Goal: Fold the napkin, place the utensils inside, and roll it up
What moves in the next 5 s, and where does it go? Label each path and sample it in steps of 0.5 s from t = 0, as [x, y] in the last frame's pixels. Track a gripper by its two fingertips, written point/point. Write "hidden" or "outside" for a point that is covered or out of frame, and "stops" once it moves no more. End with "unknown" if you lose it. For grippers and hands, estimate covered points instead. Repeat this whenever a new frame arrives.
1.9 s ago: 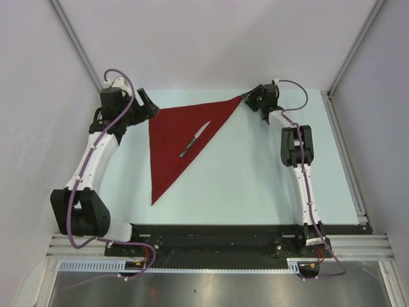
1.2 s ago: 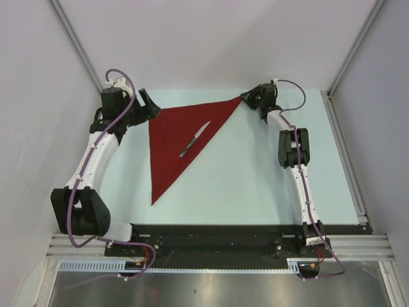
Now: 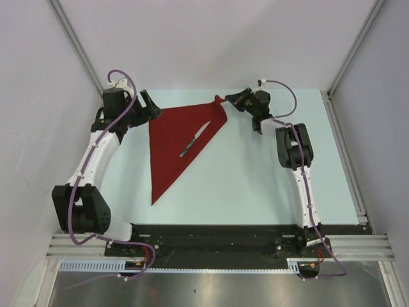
robot's left gripper: [145, 118]/[161, 111] [145, 118]/[161, 111] [144, 117]/[160, 110] [145, 117]/[161, 110] [133, 117]/[148, 109] [116, 118]/[131, 108] stops
robot's right gripper: [226, 97]/[226, 97] [200, 117]/[200, 117] [184, 140]/[184, 140] [180, 150]/[184, 151] [164, 165]/[172, 159] [156, 206]/[161, 192] [157, 205]/[160, 191] [152, 203]/[154, 193] [152, 198]/[152, 197] [159, 171]/[159, 171] [194, 131]/[194, 131]

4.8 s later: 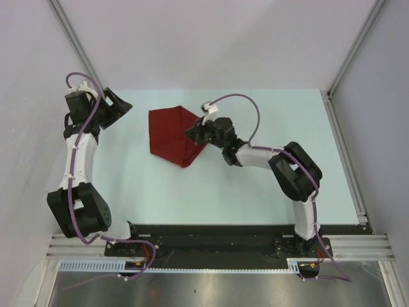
dark red cloth napkin: [179, 135] [180, 135] [180, 134] [180, 134] [180, 134] [180, 134] [182, 134] [191, 138] [206, 150] [208, 153] [208, 153]
robot's left gripper: [117, 116]/[130, 106] [118, 117]/[131, 106] [119, 117]/[132, 106] [119, 117]/[132, 106] [119, 117]/[132, 106] [119, 117]/[132, 107] [120, 118]/[133, 107] [131, 117]/[145, 107] [159, 148]/[173, 142] [158, 140]/[174, 135] [156, 144]/[172, 140]
robot's right gripper: [184, 133]/[184, 133] [196, 133]/[196, 133] [205, 130]/[205, 130] [208, 129]/[208, 129] [206, 124]/[218, 123] [210, 121]/[219, 120] [212, 128]/[213, 128] [220, 144]/[220, 144] [229, 176]/[232, 177] [226, 162]/[235, 166] [216, 170]/[224, 174]

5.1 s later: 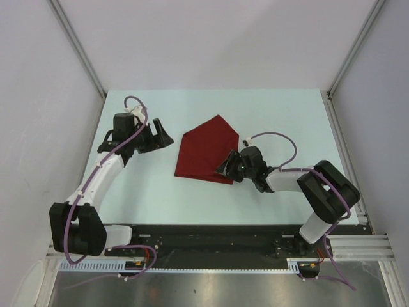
robot's left gripper: [156, 145]/[172, 141] [155, 147]/[171, 142] [156, 149]/[172, 144] [163, 158]/[178, 152] [176, 168]/[187, 163] [184, 174]/[191, 170] [191, 179]/[192, 178] [193, 176]/[193, 176] [191, 176]/[191, 176] [190, 177]/[190, 177] [187, 176]/[187, 176]
robot's right gripper: [216, 170]/[223, 174] [218, 171]/[218, 171] [223, 168]/[223, 168] [229, 172]/[229, 172] [235, 176]/[235, 176] [238, 177]/[238, 177] [238, 177]/[238, 177] [215, 171]/[229, 167] [188, 193]/[199, 179] [191, 183]/[201, 172] [203, 178]/[209, 172]

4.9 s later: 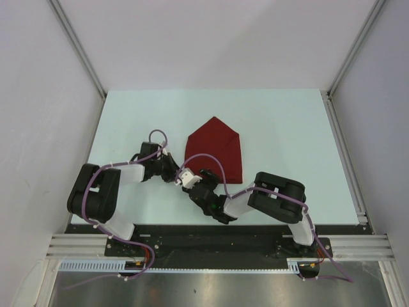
dark red cloth napkin: [213, 154] [213, 154] [211, 152] [210, 156] [211, 161] stops
robot's left gripper: [187, 176]/[187, 176] [186, 176]/[186, 176] [184, 173]/[186, 172] [170, 167]/[176, 164] [169, 178]/[179, 176] [175, 182]/[187, 181] [177, 177]/[187, 177] [181, 175]/[189, 176] [185, 175]/[185, 175] stops
robot's right gripper: [199, 179]/[209, 169] [202, 177]/[205, 174] [199, 174]/[199, 174] [200, 184]/[200, 184] [198, 185]/[198, 185] [199, 184]/[199, 184] [200, 184]/[200, 184] [200, 184]/[200, 184] [200, 183]/[201, 183] [210, 177]/[218, 171] [205, 188]/[212, 176]

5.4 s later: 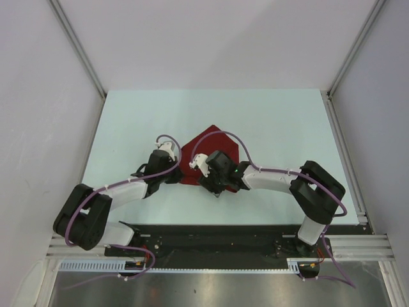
robot's left gripper: [183, 174]/[183, 174] [180, 172]/[181, 172] [167, 171]/[182, 168] [171, 174]/[185, 172] [174, 175]/[187, 175] [179, 174]/[184, 173] stops
robot's right gripper: [210, 191]/[216, 180] [213, 186]/[213, 186] [211, 191]/[211, 191] [212, 190]/[212, 190] [213, 189]/[213, 189] [213, 189]/[213, 189] [211, 181]/[216, 180] [215, 187]/[223, 179] [223, 187]/[226, 184] [227, 186]/[229, 185] [229, 185]/[232, 183]

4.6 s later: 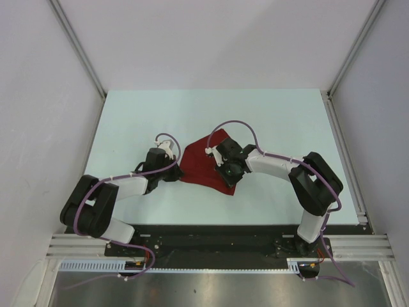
dark red cloth napkin: [212, 162] [212, 162] [212, 161] [212, 161] [212, 161] [212, 161] [212, 161] [208, 171] [210, 174] stops
robot's left gripper: [182, 173]/[182, 173] [182, 173]/[182, 173] [182, 173]/[182, 173] [183, 173]/[183, 173] [183, 173]/[183, 173] [183, 173]/[183, 173] [180, 172]/[186, 171] [163, 174]/[177, 170] [168, 178]/[180, 175] [175, 180]/[183, 177] [182, 180]/[182, 180]
robot's right gripper: [228, 186]/[229, 185] [232, 184]/[237, 180] [237, 184]/[245, 180] [212, 172]/[222, 162] [200, 190]/[205, 179] [202, 185]/[206, 175] [201, 179]/[201, 179] [199, 191]/[199, 191] [201, 192]/[201, 192] [201, 192]/[201, 192] [200, 188]/[204, 186]

